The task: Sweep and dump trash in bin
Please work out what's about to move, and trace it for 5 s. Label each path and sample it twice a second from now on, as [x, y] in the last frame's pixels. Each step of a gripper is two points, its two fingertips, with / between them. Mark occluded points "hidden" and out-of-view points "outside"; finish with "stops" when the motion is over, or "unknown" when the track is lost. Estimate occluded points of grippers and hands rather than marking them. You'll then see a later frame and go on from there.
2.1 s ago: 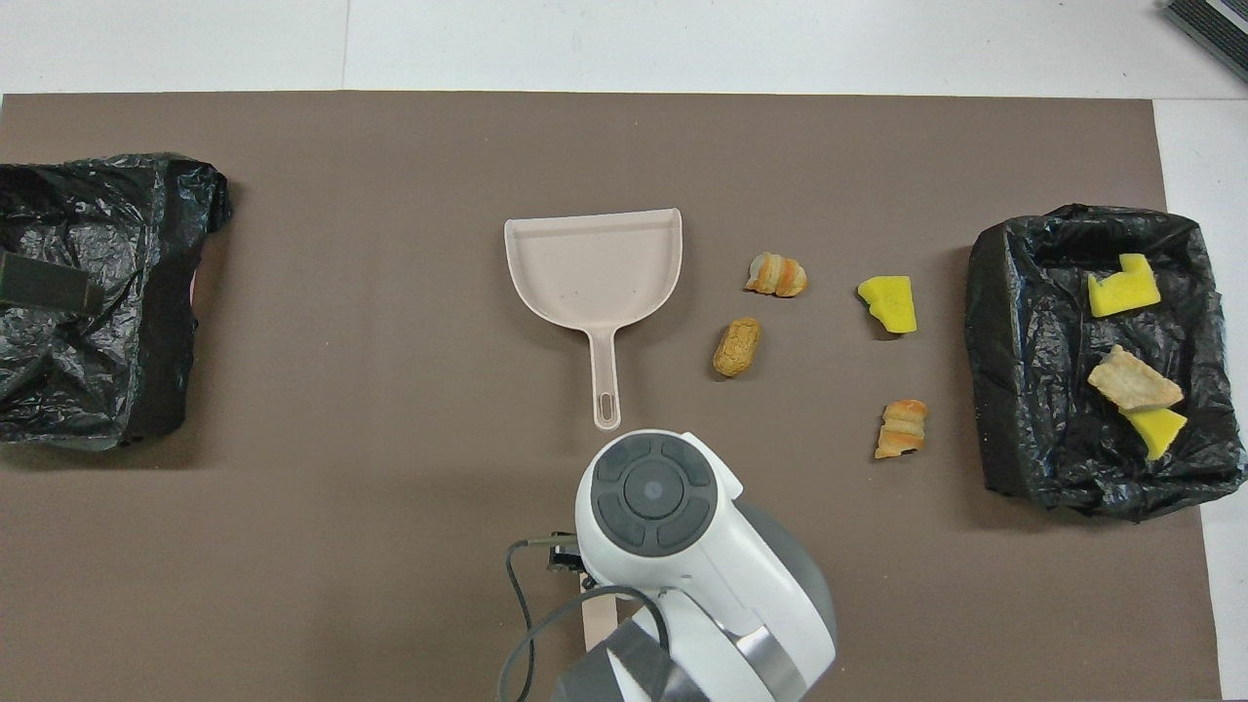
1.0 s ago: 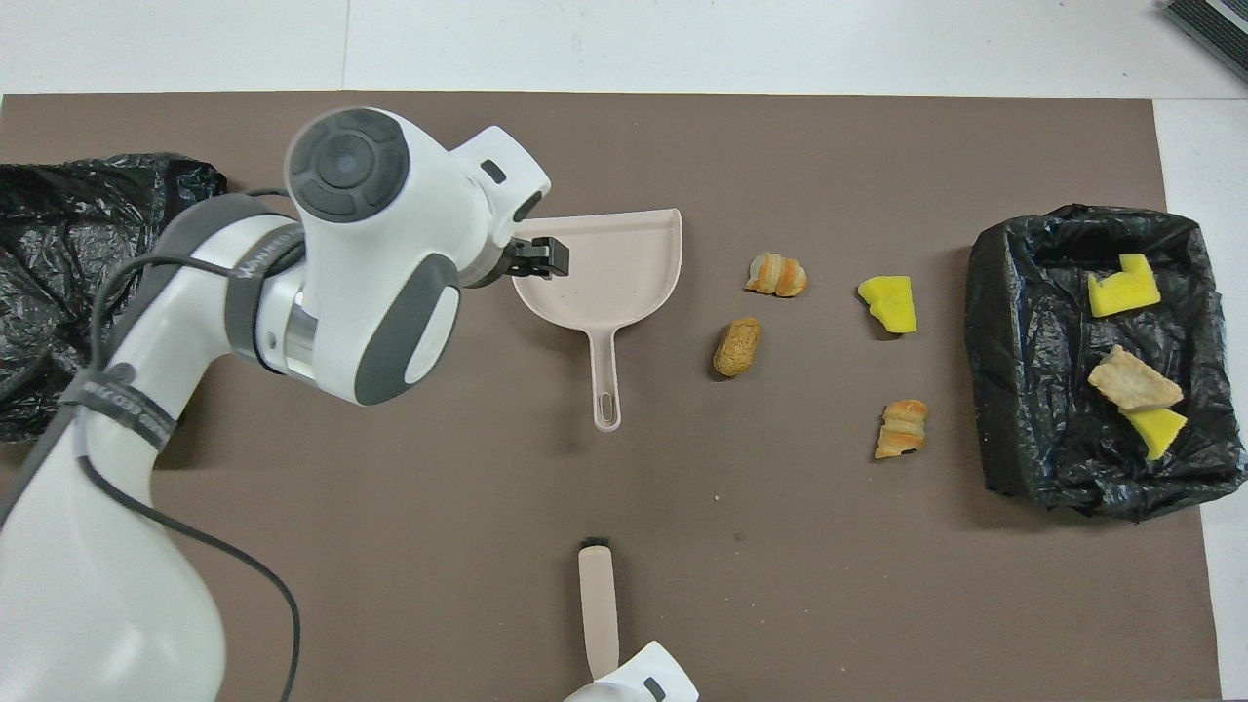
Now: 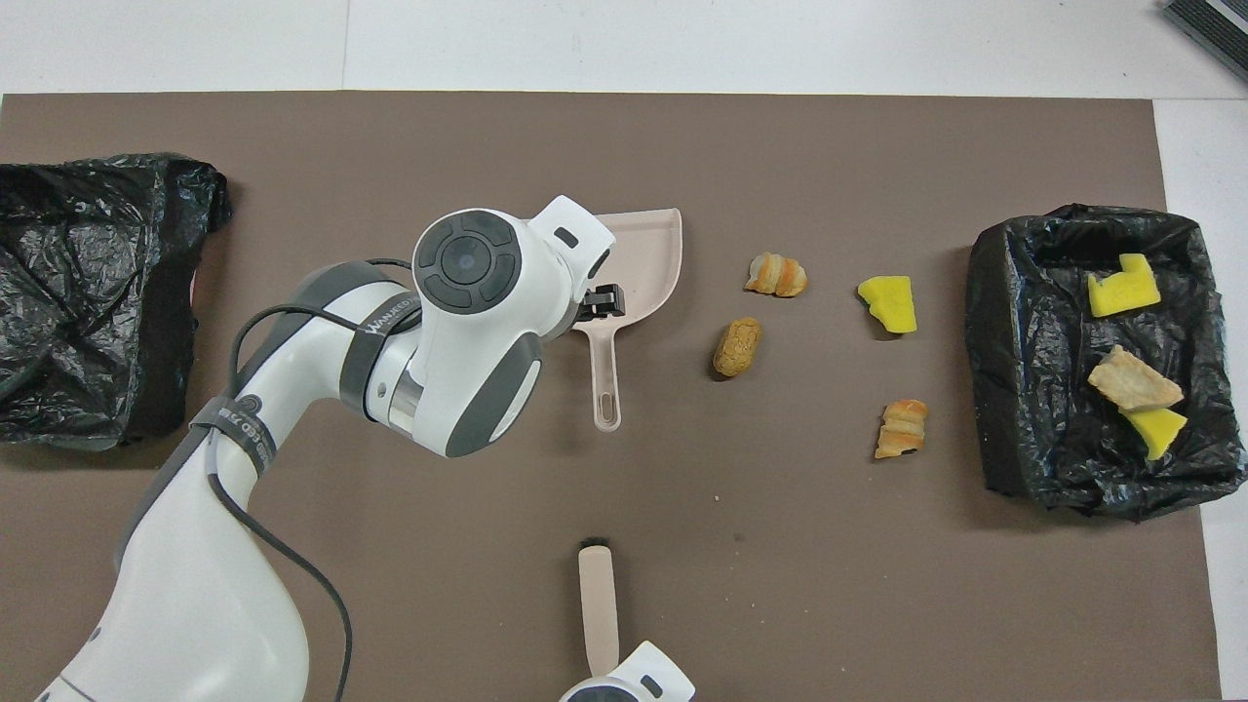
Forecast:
beige dustpan: [595, 283] [595, 283] [595, 288] [571, 292] [575, 286] [571, 302] [571, 330] [571, 343] [575, 347] stops
beige hand brush: [603, 647] [603, 647] [647, 646] [667, 620] [752, 540] [849, 441] [928, 351] [890, 343] [811, 341] [719, 372] [690, 377]
yellow sponge piece: [889, 302] [889, 302] [889, 302] [889, 302] [889, 302] [889, 302] [889, 302] [844, 313] [767, 319] [662, 329] [604, 332]
brown oval nugget: [737, 347] [737, 347] [737, 347] [737, 347] [737, 347] [737, 347] [737, 347] [737, 347] [733, 349] [668, 381] [617, 396]
striped croissant piece: [776, 275] [776, 275] [776, 275] [776, 275] [776, 275] [776, 275] [776, 275] [776, 275] [749, 274] [665, 289] [626, 294]
robot's left gripper: [600, 309]/[533, 316] [623, 344]/[557, 350] [606, 355]/[570, 358] [586, 360]/[561, 361] [548, 365]/[523, 358] [512, 373]/[492, 357] [498, 382]/[484, 362] [491, 385]/[478, 364] stops
robot's right gripper: outside outside outside outside [755, 624]/[731, 622] [894, 496]/[872, 496] [966, 401]/[944, 405] [934, 389]/[915, 395] [841, 391]/[821, 396] [742, 429]/[723, 433] [672, 446]/[653, 447]

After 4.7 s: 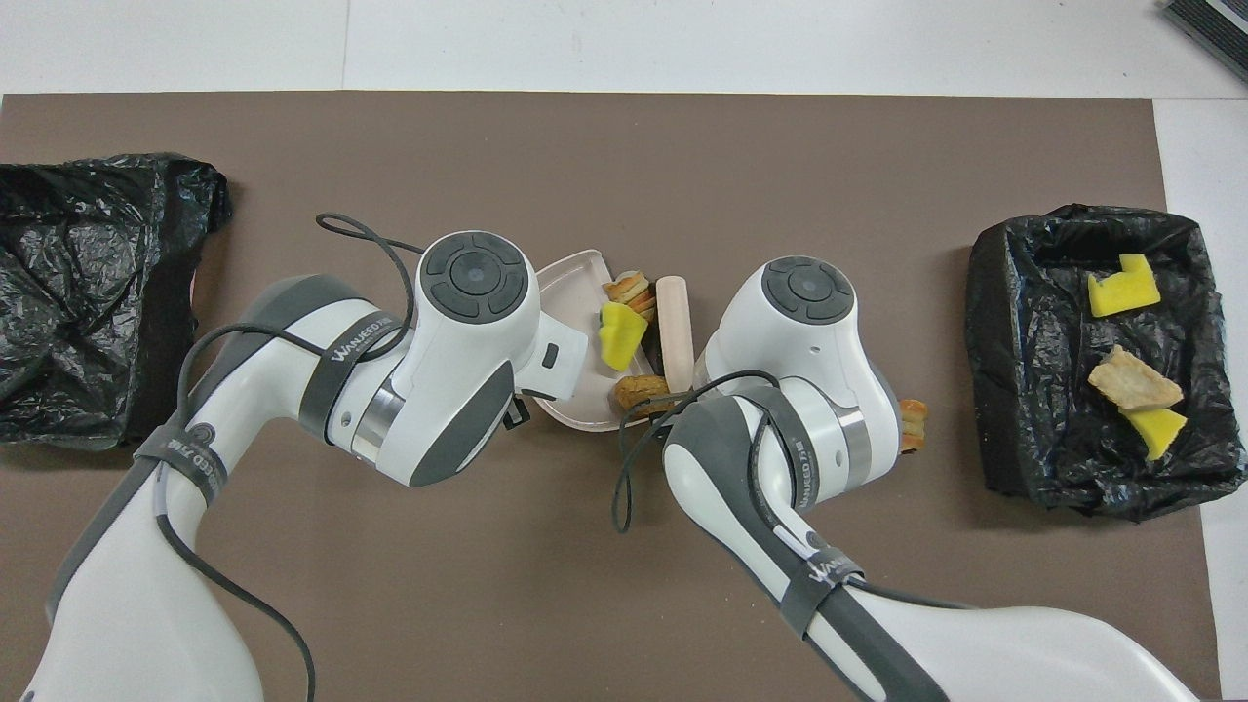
beige hand brush: [683, 384] [696, 373] [820, 391] [921, 455] [955, 514] [908, 483] [806, 449] [693, 441] [657, 444] [689, 428] [699, 374]
yellow sponge piece: [620, 333] [594, 332] [594, 328] [590, 333] [587, 344] [588, 348] [590, 352] [574, 351] [562, 349] stops
brown oval nugget: [642, 394] [600, 398] [597, 394] [591, 398] [587, 408] [588, 414] [590, 418] [586, 420] stops
golden bread piece: [901, 429] hidden hidden [901, 429] [901, 429] [871, 413] [772, 387] [655, 374] [600, 371] stops
robot's right gripper: [699, 446]/[680, 448] [703, 446]/[683, 445] [835, 461]/[813, 457] [930, 518]/[906, 512] [965, 584]/[942, 580] [929, 550]/[907, 548] [818, 508]/[797, 508] [705, 502]/[685, 503] [656, 525]/[635, 527] [717, 502]/[696, 508] [727, 422]/[707, 429]

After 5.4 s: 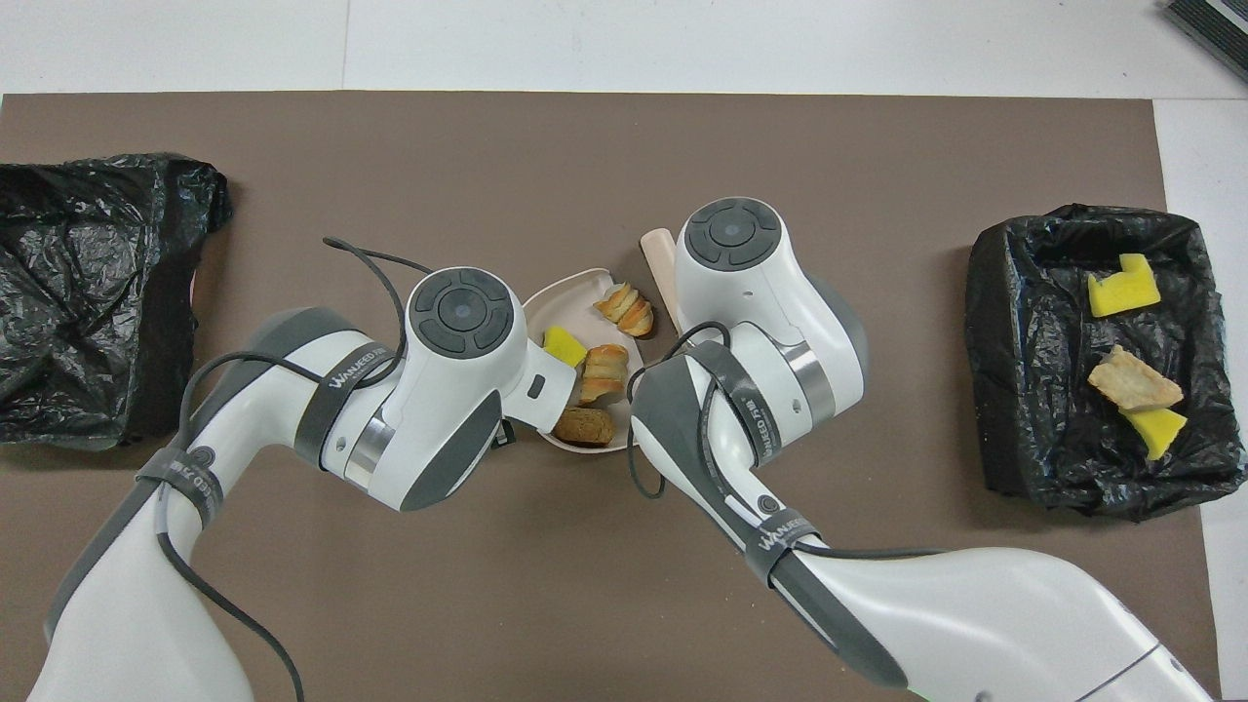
beige dustpan: [575, 374] [575, 374] [572, 374] [565, 373] [559, 368] [458, 362] [390, 398] [392, 504] [414, 578] [437, 588] [443, 589]
beige hand brush: [692, 335] [670, 356] [637, 412] [639, 441] [705, 425] [716, 435] [702, 470] hidden hidden [601, 692] [553, 648]
yellow sponge piece: [562, 353] [562, 353] [554, 357] [539, 360] [531, 353] [424, 357] [354, 400] [358, 503] [387, 574] [410, 588] [419, 589]
brown oval nugget: [583, 425] [582, 425] [580, 451] [581, 532] [587, 635] [589, 654] [588, 659] [587, 658] [586, 652] [581, 645] [531, 602]
striped croissant piece: [624, 310] [615, 321] [592, 351] [572, 371] [568, 366] [475, 363] [409, 400] [411, 505] [438, 578] [459, 590] [466, 589]
golden bread piece: [603, 372] [599, 376] [587, 393] [568, 411] [554, 408] [457, 409] [393, 449] [405, 553] [459, 619] [482, 625] [486, 631]
robot's left gripper: [490, 409]/[482, 386] [490, 409]/[482, 386] [490, 411]/[481, 388] [488, 407]/[481, 383] [479, 393]/[475, 368] [353, 396]/[347, 368] [278, 432]/[270, 403] [283, 561]/[276, 532] [329, 631]/[322, 602] [352, 640]/[345, 613] [354, 639]/[349, 612]
robot's right gripper: [727, 384]/[709, 392] [712, 402]/[694, 410] [671, 471]/[652, 478] [680, 501]/[661, 508] [761, 490]/[740, 496] [751, 501]/[730, 506] [703, 573]/[680, 570] outside outside outside outside

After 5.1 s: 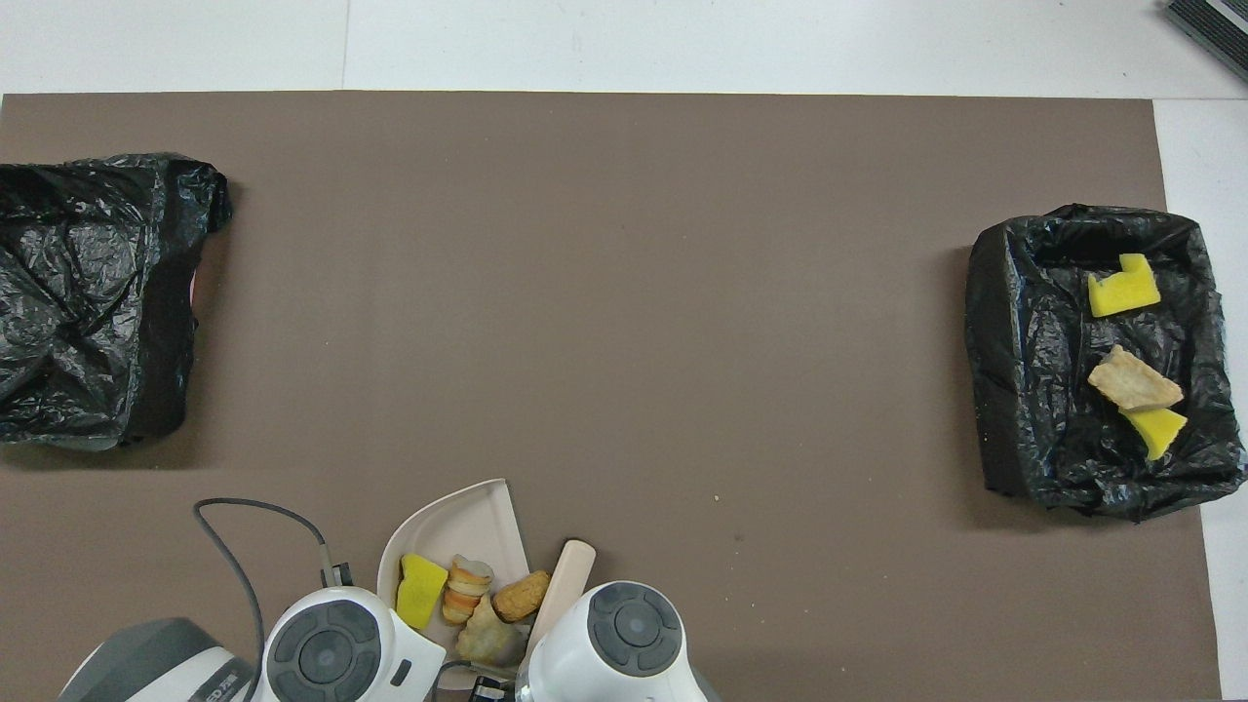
beige dustpan: [443, 589] [440, 580] [441, 572] [434, 536] [317, 463] [161, 386] [59, 338] [15, 324] [1, 295] hidden hidden
beige hand brush: [544, 640] [532, 617] [563, 592] [603, 585] [591, 596] [581, 591] [593, 576] stops
yellow sponge piece: [419, 589] [418, 574] [415, 562] [405, 528] [287, 455] [125, 381] [39, 339] hidden hidden hidden hidden
brown oval nugget: [523, 595] [499, 584] [495, 570] [486, 534] [374, 467] [216, 394] [98, 345] [16, 330] hidden [68, 314] [84, 311]
striped croissant piece: [466, 589] [453, 583] [447, 574] [438, 539] [324, 470] [162, 399] [74, 359] hidden hidden hidden [6, 396]
golden bread piece: [486, 632] [468, 627] [466, 619] [459, 586] [340, 522] [179, 451] [94, 408] hidden hidden [29, 382] [34, 348]
robot's left gripper: [354, 639]/[349, 612] [352, 622]/[348, 596] [349, 604]/[346, 577] [340, 573]/[337, 546] [205, 501]/[205, 471] [24, 411]/[24, 380] outside outside outside outside outside
robot's right gripper: outside outside [576, 671]/[555, 673] [608, 660]/[587, 658] [580, 667]/[559, 661] [588, 683]/[567, 684] [612, 646]/[591, 648] [632, 613]/[561, 619] [694, 524]/[611, 525] [847, 404]/[761, 406] [1068, 345]/[979, 352]

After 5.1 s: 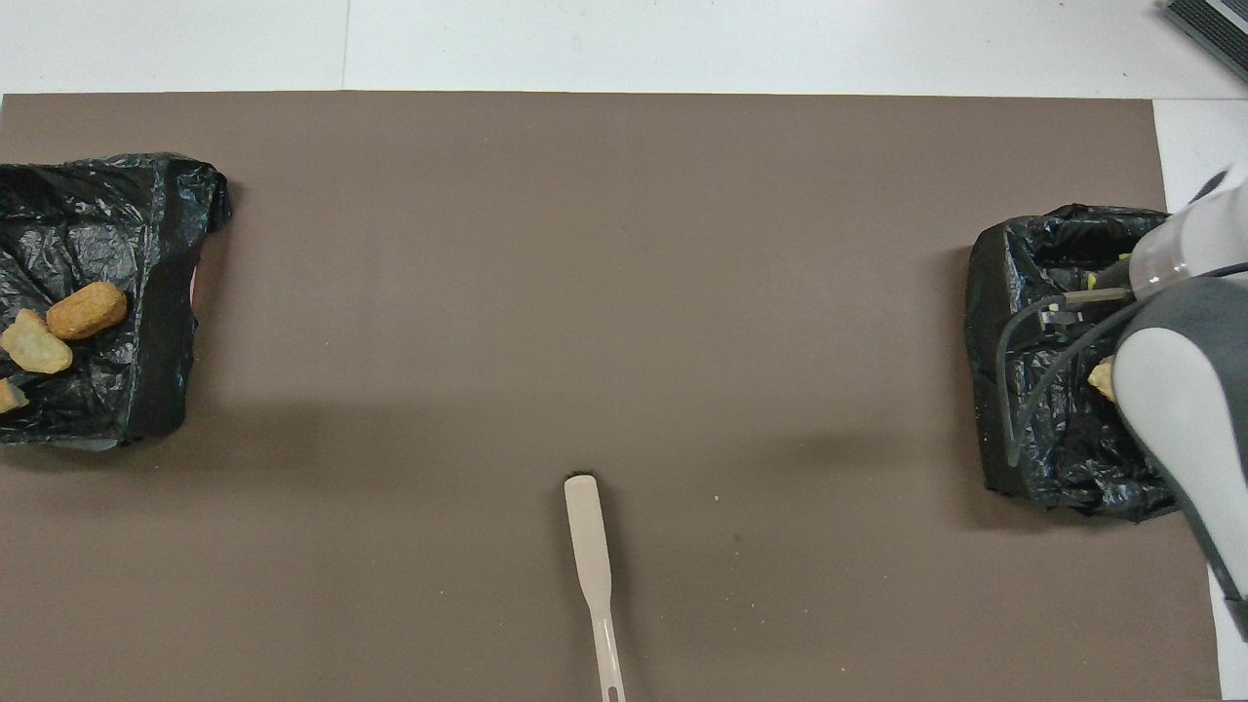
beige dustpan: hidden hidden hidden hidden [133, 260] [335, 227] [495, 247] [561, 273] stops
robot's left gripper: outside outside outside outside [0, 302]/outside [279, 306]/[257, 288] [511, 331]/[485, 328] [584, 349]/[560, 351] [597, 323]/[526, 327] [459, 267]/[373, 263] [248, 287]/[142, 273]
robot's right gripper: [1092, 345]/[1001, 349] [1192, 357]/[1091, 353] [1182, 356]/[1081, 353] [1182, 356]/[1081, 353] [1181, 356]/[1081, 353] [1181, 356]/[1081, 353] [1181, 356]/[1081, 353] [1181, 356]/[1081, 353] [1181, 356]/[1081, 353] [1185, 354]/[1085, 353] [1231, 321]/[1124, 318]

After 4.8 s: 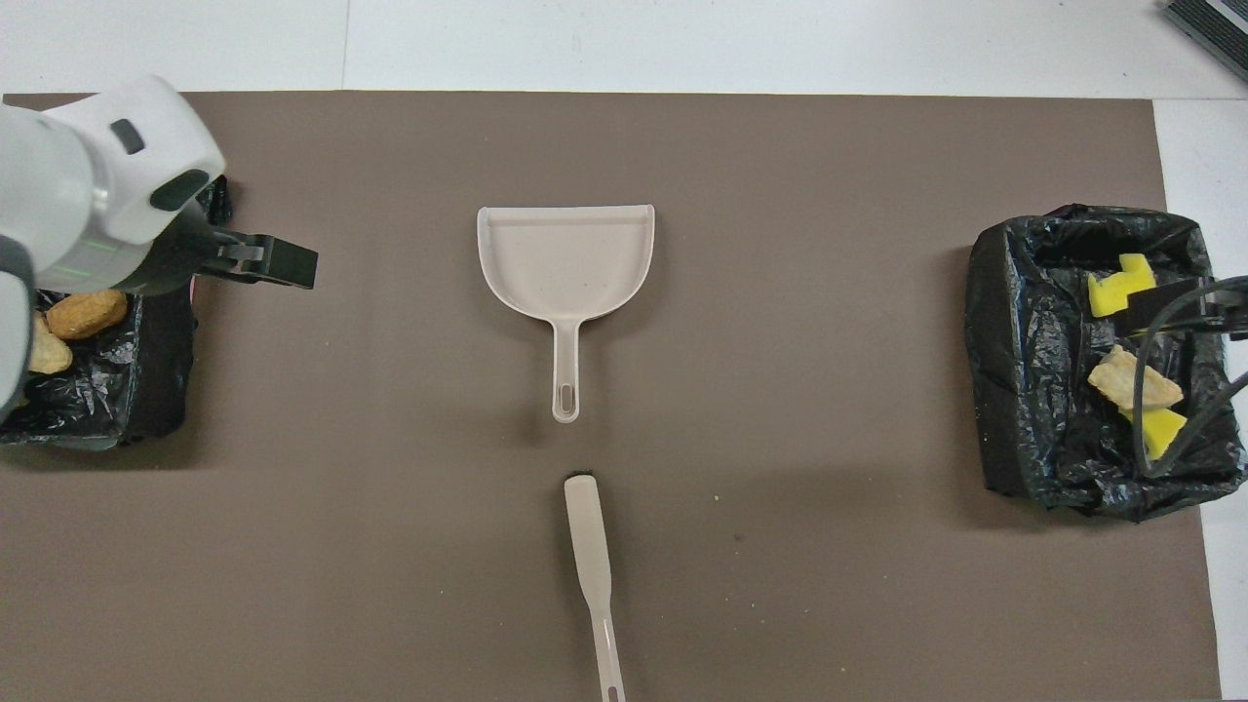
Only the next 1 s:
robot's left gripper: [307, 273]/[208, 262] [144, 328]/[22, 309] [132, 323]/[7, 304]

